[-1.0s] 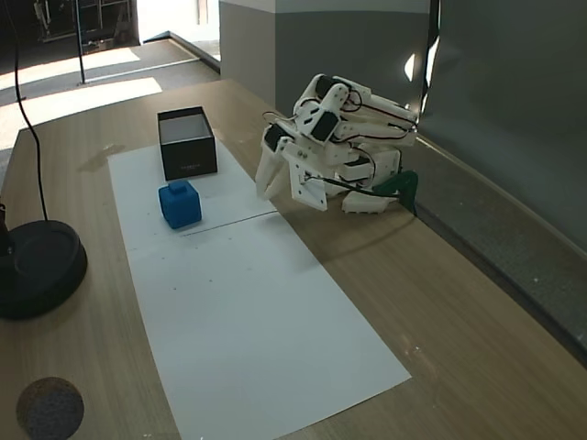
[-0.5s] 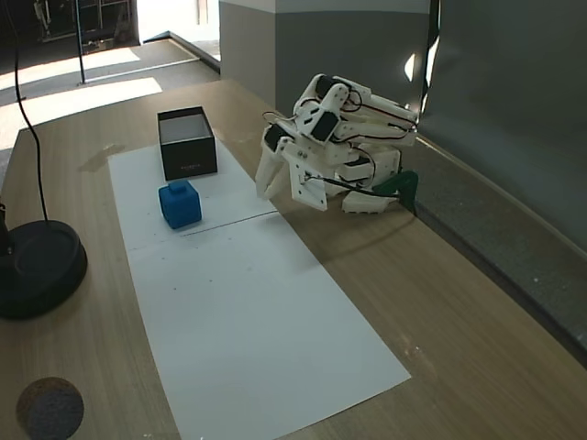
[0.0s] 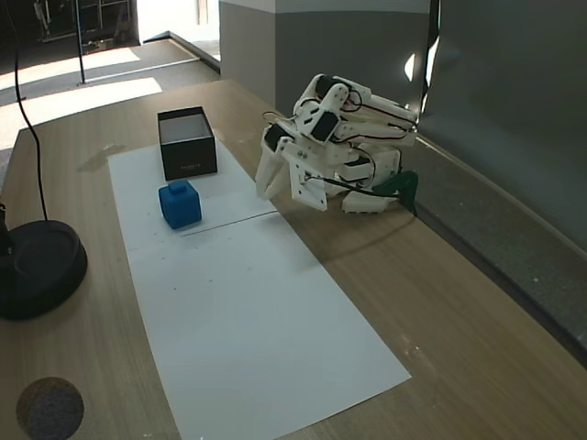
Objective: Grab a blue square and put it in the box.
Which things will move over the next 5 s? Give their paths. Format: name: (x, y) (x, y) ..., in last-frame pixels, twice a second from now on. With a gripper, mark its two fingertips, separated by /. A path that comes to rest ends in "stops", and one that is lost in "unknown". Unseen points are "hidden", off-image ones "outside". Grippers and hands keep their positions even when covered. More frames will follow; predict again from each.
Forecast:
blue cube block: (180, 204) (180, 204) (180, 204) (180, 204) (178, 197) (168, 159) (158, 121) (157, 89) (187, 92) (185, 129) (188, 146)
gripper: (262, 198)/(262, 198) (243, 192)/(232, 184) (233, 152)/(203, 125) (229, 163)/(178, 160) (214, 183)/(160, 188) (205, 198)/(153, 206) (194, 201)/(174, 204) (163, 62)/(149, 51) (194, 101)/(180, 95) (195, 127)/(176, 121) (160, 51)/(152, 45)

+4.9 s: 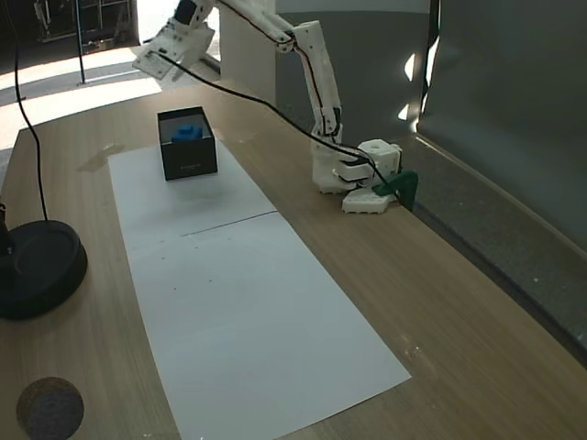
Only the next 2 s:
gripper: (169, 80)/(146, 65) (261, 9)/(261, 9) (271, 72)/(271, 72) (244, 130)/(244, 129) (245, 194)/(245, 194)

